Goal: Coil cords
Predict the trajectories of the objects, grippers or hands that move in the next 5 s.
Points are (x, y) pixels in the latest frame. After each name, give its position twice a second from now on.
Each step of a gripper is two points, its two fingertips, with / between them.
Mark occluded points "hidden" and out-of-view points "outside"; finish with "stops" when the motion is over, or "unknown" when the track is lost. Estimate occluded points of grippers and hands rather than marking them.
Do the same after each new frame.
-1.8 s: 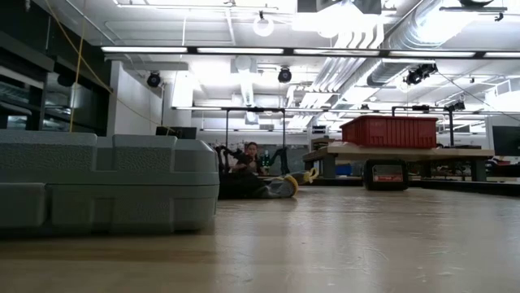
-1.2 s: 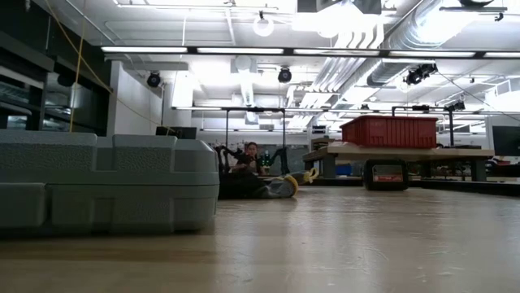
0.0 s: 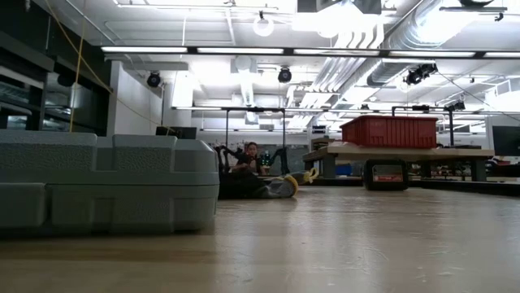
coiled black cord: hidden hidden (262, 41) (273, 121) (254, 153) (230, 154) (243, 163) (281, 183) (292, 188) stops
robot's left gripper: outside outside outside (169, 79)/(169, 76) (174, 108)/(174, 105) (176, 106)/(176, 103) (174, 105)/(174, 102) (174, 107)/(174, 104) (173, 120)/(173, 118) (145, 98)/(145, 98) (162, 71)/(162, 71)
robot's right gripper: outside outside (277, 23)/(277, 23) (272, 109)/(272, 109) (278, 153)/(278, 153) (244, 155)/(244, 155) (249, 163)/(252, 170) (274, 176)/(283, 186) (310, 156)/(318, 162) (376, 130)/(377, 130) (367, 98)/(367, 98)

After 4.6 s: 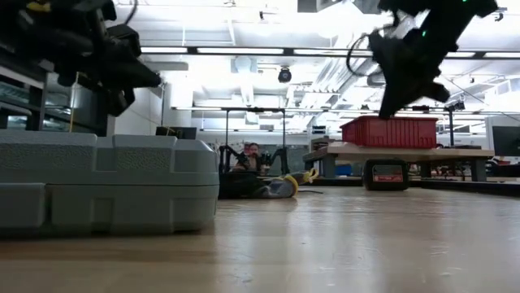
robot's left gripper: (158, 85)/(158, 85) (157, 67)/(157, 67) (150, 58)/(150, 58) (166, 79)/(166, 79) (166, 82)/(166, 81) (165, 87)/(165, 86) (165, 92)/(165, 91) (165, 93)/(165, 93) (161, 89)/(161, 88) (138, 74)/(138, 74) (138, 79)/(138, 79)
robot's right gripper: (381, 121)/(381, 121) (363, 95)/(363, 95) (321, 22)/(321, 22) (320, 45)/(320, 45) (360, 75)/(360, 75) (391, 103)/(391, 103) (396, 83)/(396, 83) (394, 89)/(394, 89) stops

